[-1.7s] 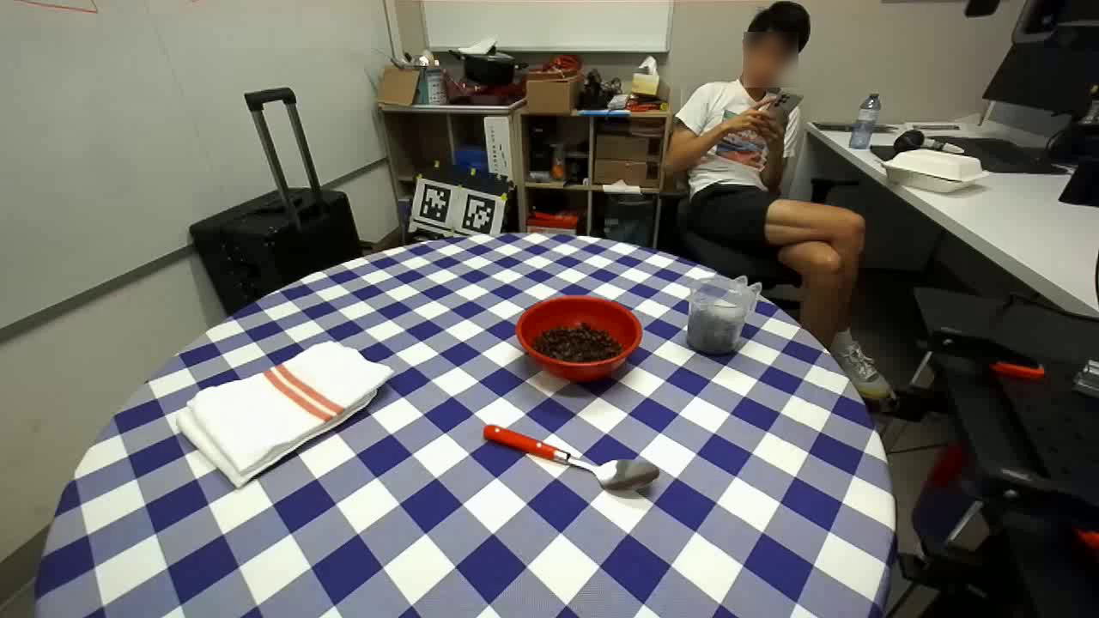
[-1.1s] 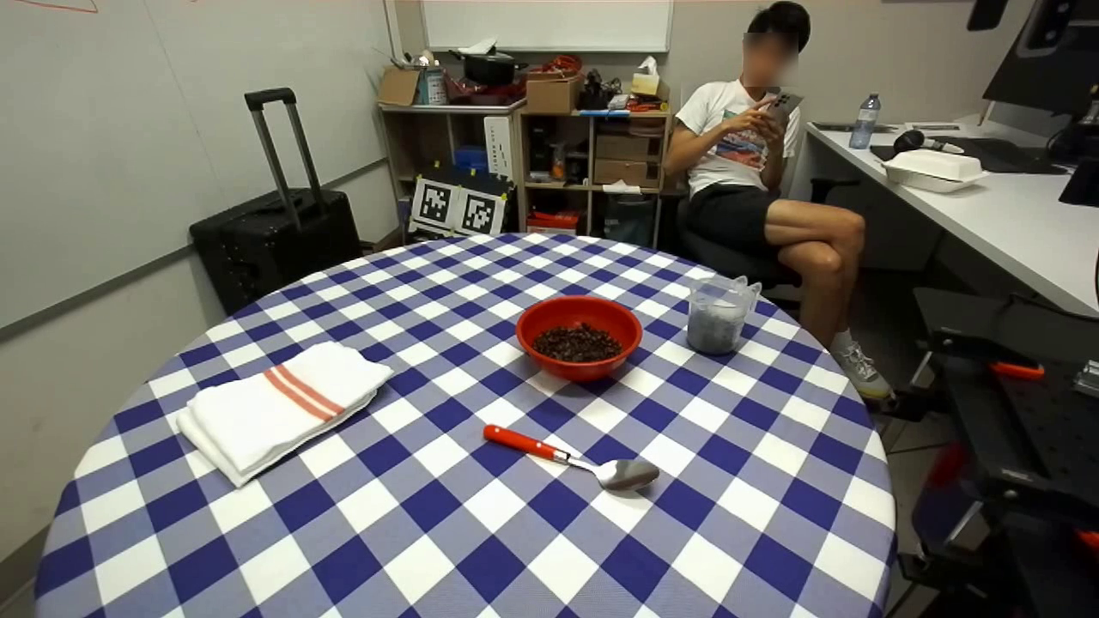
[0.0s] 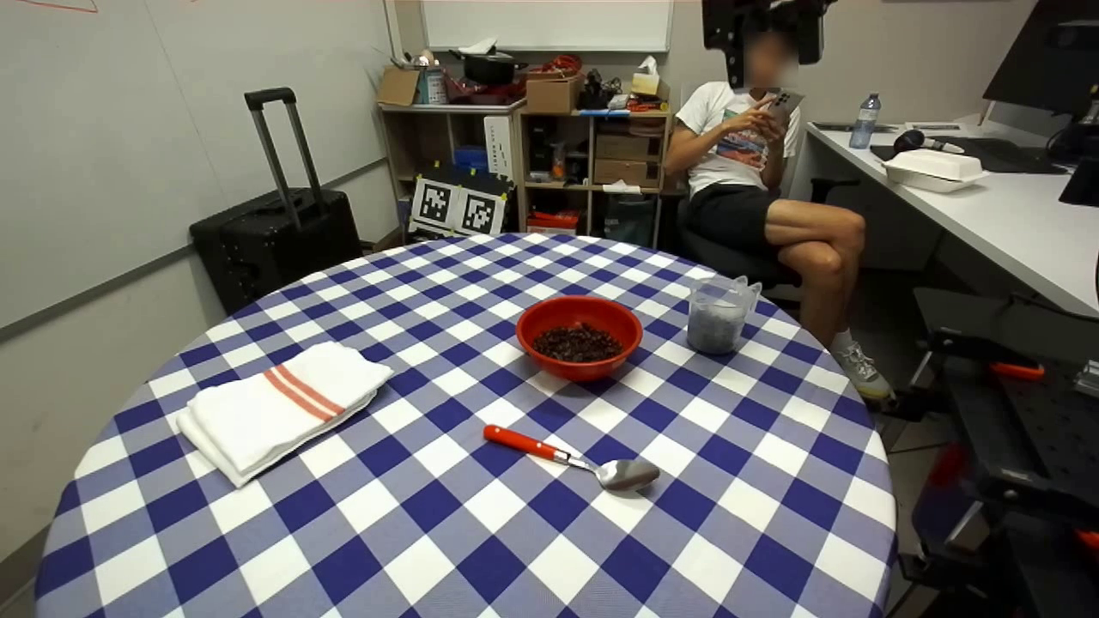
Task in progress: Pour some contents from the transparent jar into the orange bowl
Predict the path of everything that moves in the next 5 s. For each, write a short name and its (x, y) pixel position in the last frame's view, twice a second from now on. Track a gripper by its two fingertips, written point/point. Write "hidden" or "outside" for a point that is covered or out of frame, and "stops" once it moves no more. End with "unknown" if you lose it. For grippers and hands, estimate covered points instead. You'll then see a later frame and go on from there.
gripper: (806, 64)/(745, 93) (870, 148)/(786, 185) (870, 149)/(786, 186) (842, 148)/(750, 176) (827, 216)/(745, 233) (798, 261)/(729, 269) (768, 275)/(721, 271) (787, 260)/(742, 251) (794, 246)/(739, 238) (785, 252)/(731, 245) (770, 267)/(717, 260)

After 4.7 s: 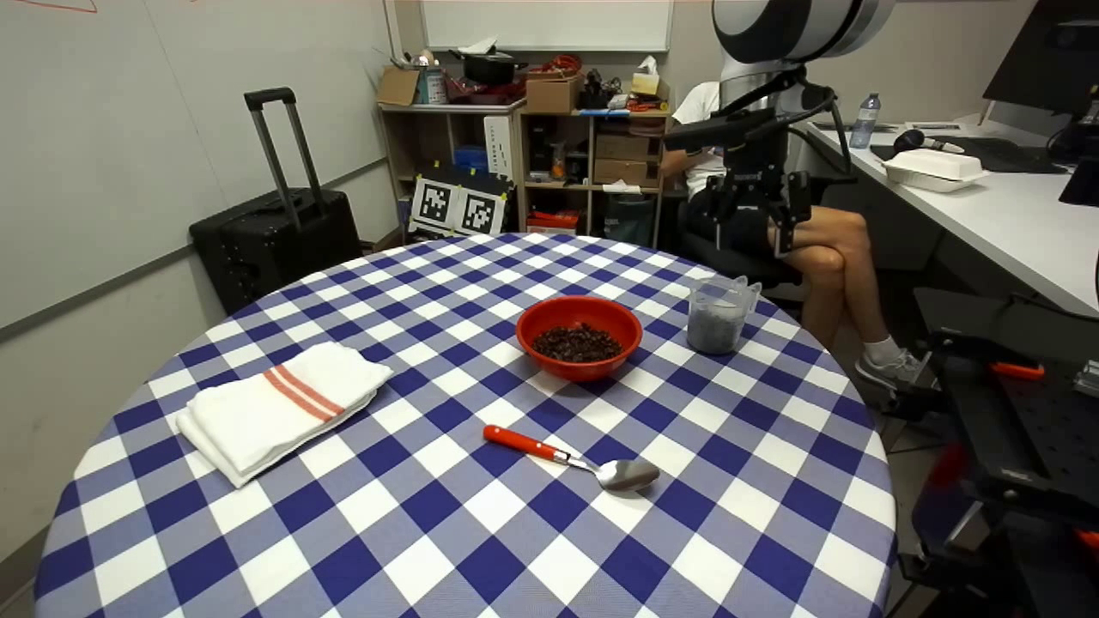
transparent measuring cup with dark beans: (718, 316) (715, 315) (713, 315) (711, 313) (709, 309) (708, 268) (667, 225) (636, 234) (626, 251) (636, 246) (650, 234)
gripper: (779, 257)/(726, 250) (769, 273)/(716, 266) (762, 291)/(717, 285) (743, 295)/(728, 293) (744, 294)/(729, 292) (747, 247)/(731, 249) (701, 193)/(688, 196) (667, 191)/(655, 196) (643, 213)/(633, 215) (650, 213)/(642, 213) (667, 185)/(659, 184)

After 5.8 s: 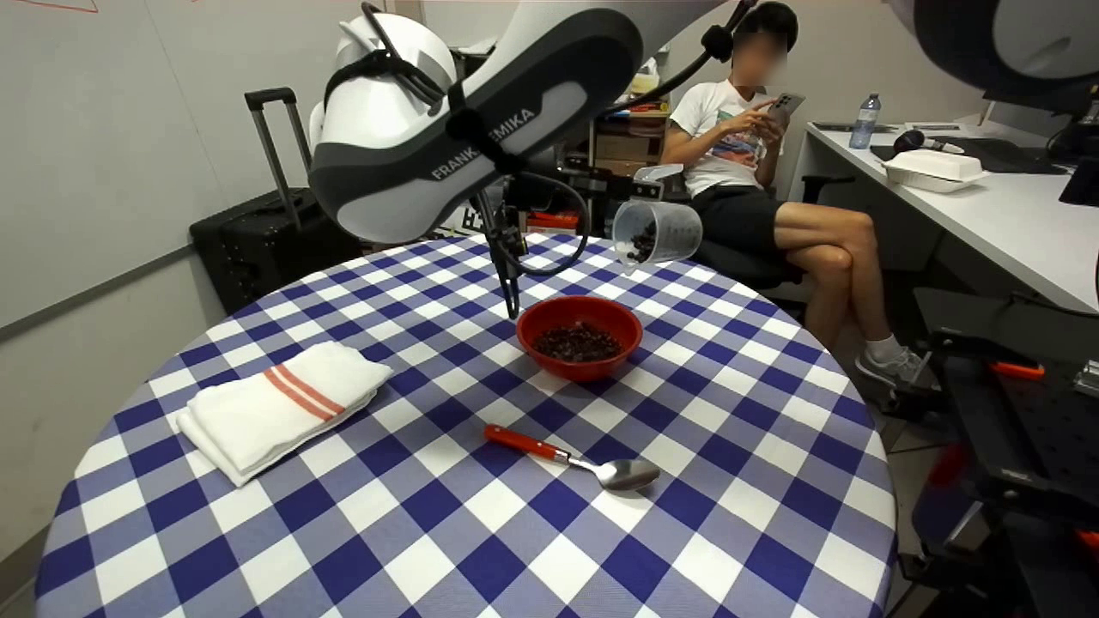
transparent measuring cup with dark beans: (656, 228) (642, 219) (634, 208) (632, 194) (635, 192) (636, 197) (637, 201) (636, 200) (631, 186) (626, 172) (614, 174)
gripper: (662, 190)/(653, 187) (646, 180)/(636, 176) (640, 170)/(629, 165) (636, 154)/(625, 148) (638, 154)/(626, 147) (637, 168)/(625, 162) (636, 168)/(623, 163) (641, 159)/(629, 156) (653, 127)/(644, 128) (653, 92)/(644, 98) (642, 140)/(634, 145)

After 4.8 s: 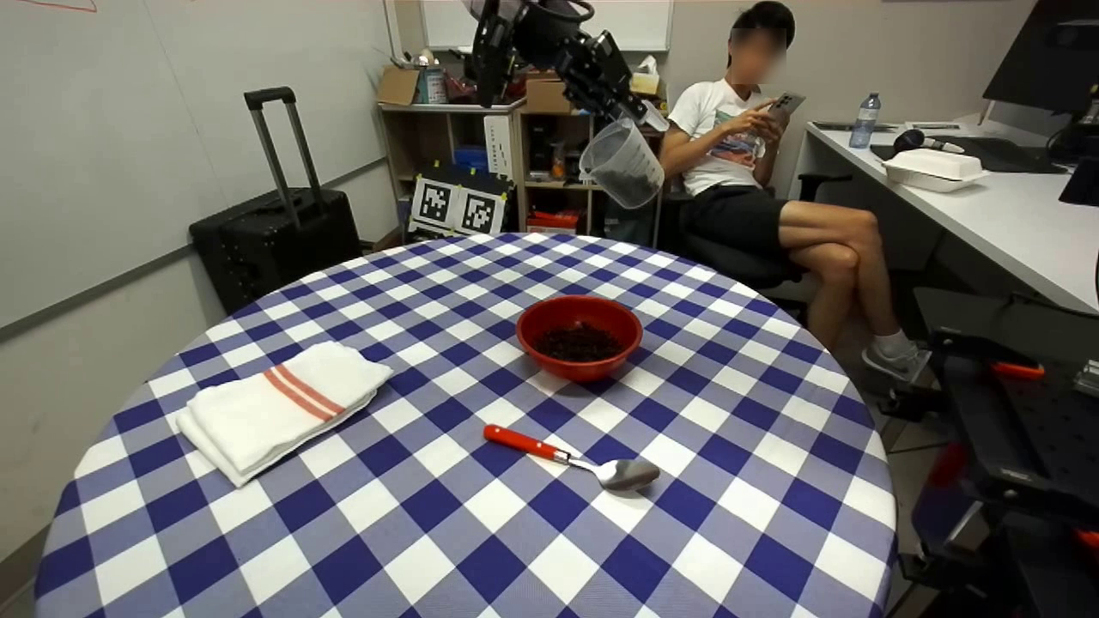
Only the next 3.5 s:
transparent measuring cup with dark beans: (623, 163) (599, 190) (581, 229) (588, 256) (606, 268) stops
gripper: (648, 119)/(639, 125) (633, 163)/(626, 167) (607, 211)/(602, 212) (626, 255)/(623, 255) (653, 261)/(644, 261) (675, 250)/(662, 250) (741, 216)/(703, 219) (794, 154)/(726, 170)

